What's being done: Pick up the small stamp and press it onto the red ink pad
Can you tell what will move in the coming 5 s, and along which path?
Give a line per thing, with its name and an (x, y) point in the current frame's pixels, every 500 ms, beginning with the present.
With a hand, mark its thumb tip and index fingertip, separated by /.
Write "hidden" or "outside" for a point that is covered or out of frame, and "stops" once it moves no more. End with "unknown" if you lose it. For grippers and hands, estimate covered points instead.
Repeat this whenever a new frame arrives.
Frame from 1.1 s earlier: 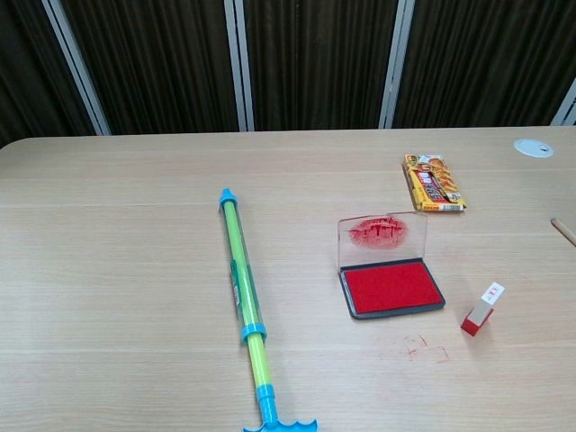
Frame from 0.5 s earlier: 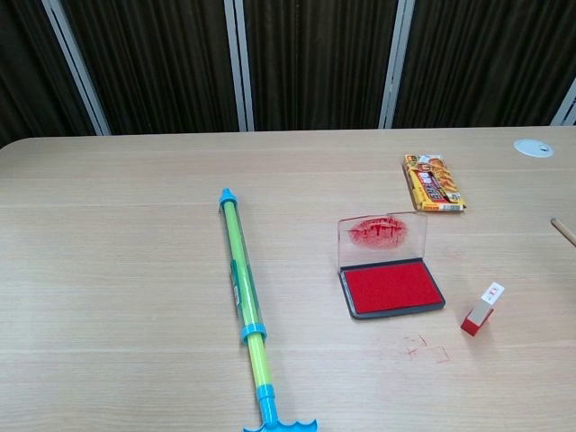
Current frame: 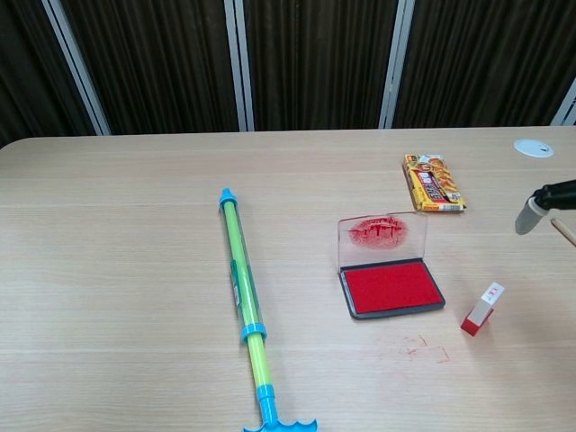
small white stamp with red base: (481, 310) (481, 310) (481, 310) (481, 310) (480, 308) (461, 286) (420, 262) (403, 268) (402, 278) (404, 280) (427, 293)
silver robot hand: (574, 283)/(520, 230) (541, 310)/(486, 266) (511, 314)/(467, 280) (497, 312)/(467, 289) (487, 310)/(469, 295) (465, 288)/(452, 274) (420, 262)/(408, 249) (400, 267)/(390, 255) (398, 278)/(387, 266) (400, 281)/(389, 268) (426, 295)/(413, 282)

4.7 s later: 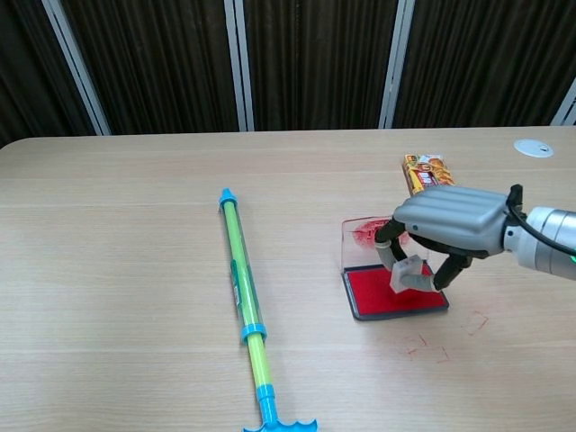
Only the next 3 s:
small white stamp with red base: (406, 279) (441, 303) (463, 321) (464, 329) stops
silver robot hand: (402, 280)/(392, 267) (441, 305)/(428, 292) (464, 324)/(450, 311) (467, 333)/(446, 316) (472, 337)/(442, 316) outside outside

